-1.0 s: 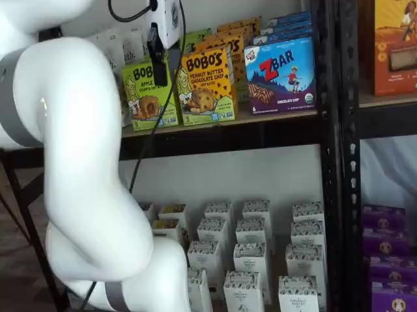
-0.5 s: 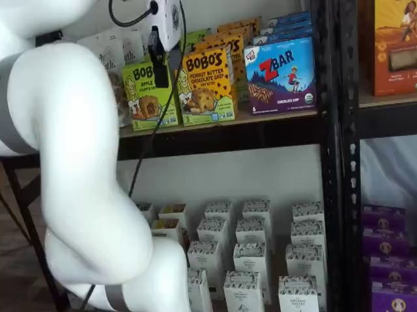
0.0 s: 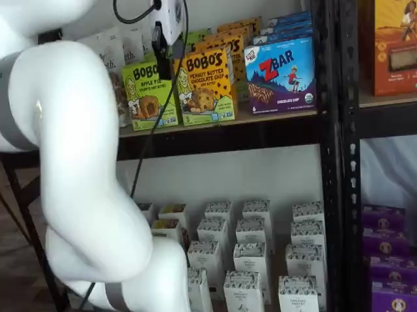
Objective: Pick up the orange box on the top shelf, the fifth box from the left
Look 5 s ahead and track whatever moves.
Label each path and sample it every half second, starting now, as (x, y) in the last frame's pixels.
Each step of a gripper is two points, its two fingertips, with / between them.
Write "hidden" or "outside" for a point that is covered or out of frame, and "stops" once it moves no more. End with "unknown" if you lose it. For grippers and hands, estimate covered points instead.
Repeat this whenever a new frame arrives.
gripper: (167, 77)/(179, 58) (177, 64)/(188, 44) (187, 57)/(196, 36) (196, 61)/(204, 40) (203, 69)/(210, 48) (205, 74)/(212, 55) (206, 78)/(213, 59) (206, 78)/(213, 60) stops

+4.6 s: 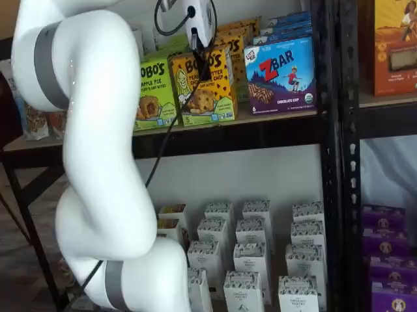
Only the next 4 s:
orange Bobo's peanut butter chocolate chip box: (205, 86) (205, 86) (204, 86) (203, 86) (202, 86) (198, 85) (189, 81) (180, 86) (175, 96)
gripper: (207, 75)/(212, 62) (206, 75)/(211, 62) (207, 73)/(210, 65) (208, 72)/(209, 69) (207, 72)/(208, 69) (203, 69)/(204, 67) (191, 63)/(193, 60) (184, 67)/(185, 64) (177, 81)/(179, 78)

